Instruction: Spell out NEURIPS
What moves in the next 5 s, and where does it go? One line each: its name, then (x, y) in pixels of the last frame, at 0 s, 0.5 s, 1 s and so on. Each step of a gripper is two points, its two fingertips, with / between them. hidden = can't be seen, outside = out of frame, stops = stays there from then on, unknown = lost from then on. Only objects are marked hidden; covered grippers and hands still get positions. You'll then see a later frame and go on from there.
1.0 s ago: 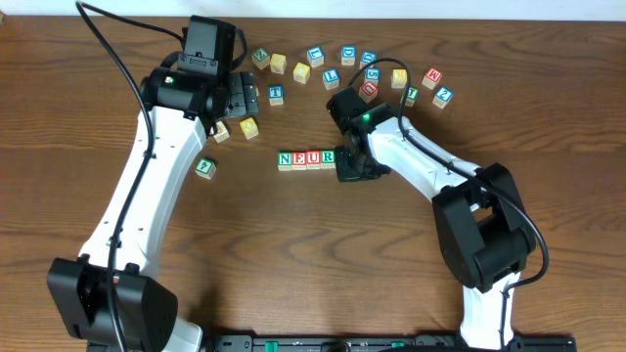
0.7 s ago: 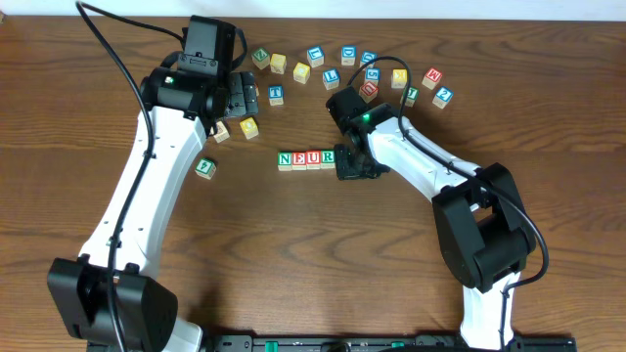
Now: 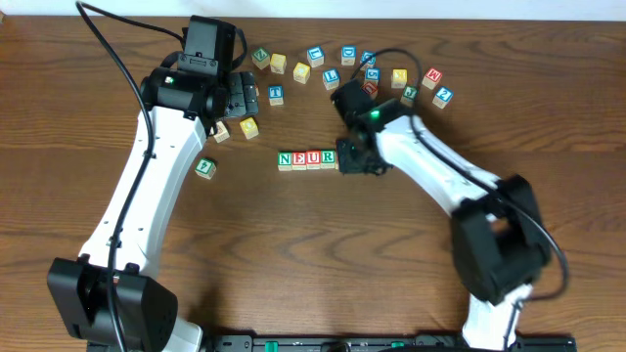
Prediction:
robot's left gripper: (192, 94)/(244, 91) (192, 94)/(244, 91) (192, 94)/(244, 91) (192, 94)/(244, 91) (192, 94)/(244, 91) (192, 94)/(244, 91) (192, 94)/(244, 91) (192, 94)/(244, 91) (190, 95)/(243, 93) (146, 85)/(205, 77) (139, 173)/(194, 168)
robot's right gripper: (358, 160)/(359, 160) (393, 123)/(430, 126) (435, 118)/(496, 123) (478, 126)/(548, 134) (510, 127)/(573, 143) (485, 181)/(538, 192) (472, 193)/(521, 204) stops

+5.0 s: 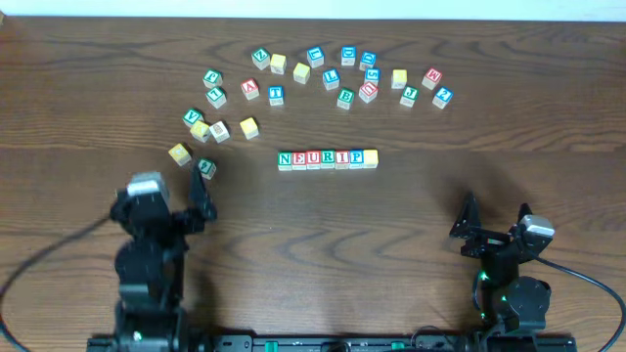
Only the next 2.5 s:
robot's left gripper: (139, 173)/(194, 168) (149, 202)/(202, 197) stops

